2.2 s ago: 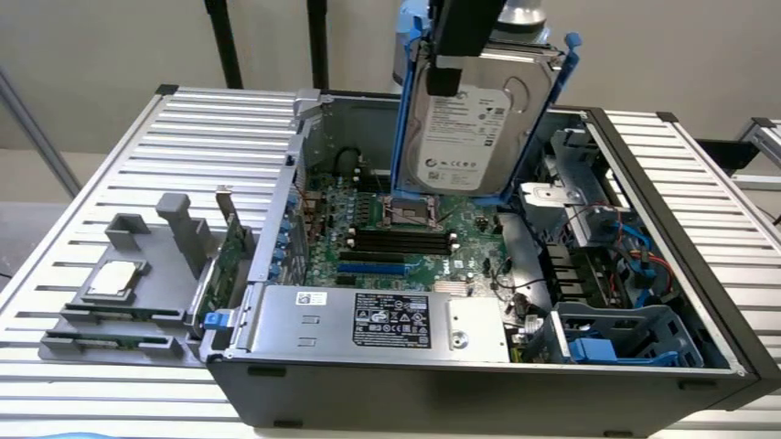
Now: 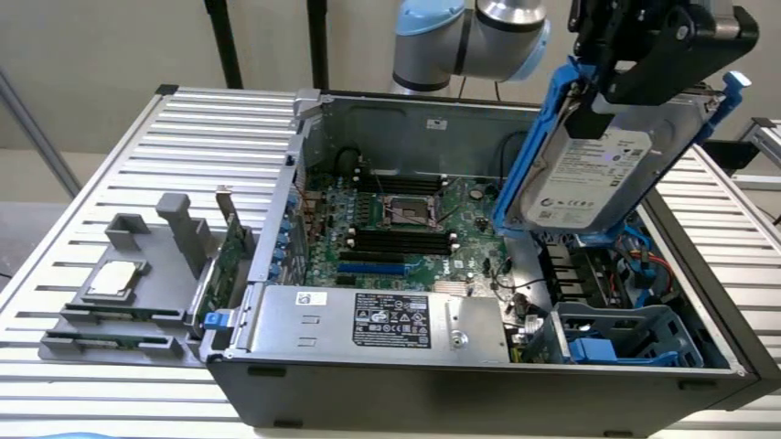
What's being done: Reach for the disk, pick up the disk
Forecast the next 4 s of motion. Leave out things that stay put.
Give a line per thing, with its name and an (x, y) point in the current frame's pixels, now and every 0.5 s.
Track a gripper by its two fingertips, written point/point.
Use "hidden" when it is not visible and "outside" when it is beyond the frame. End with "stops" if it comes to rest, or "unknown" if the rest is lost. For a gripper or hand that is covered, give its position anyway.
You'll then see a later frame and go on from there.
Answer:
hard drive in blue caddy: (605, 154) (632, 165) (658, 176) (684, 187) (710, 199) (707, 211) (705, 217) stops
gripper: (576, 110)/(587, 131) (608, 115)/(621, 137) (647, 113)/(663, 137) (686, 124)/(705, 149) (705, 140)/(726, 167) (700, 155)/(720, 183) (696, 165)/(716, 192) stops

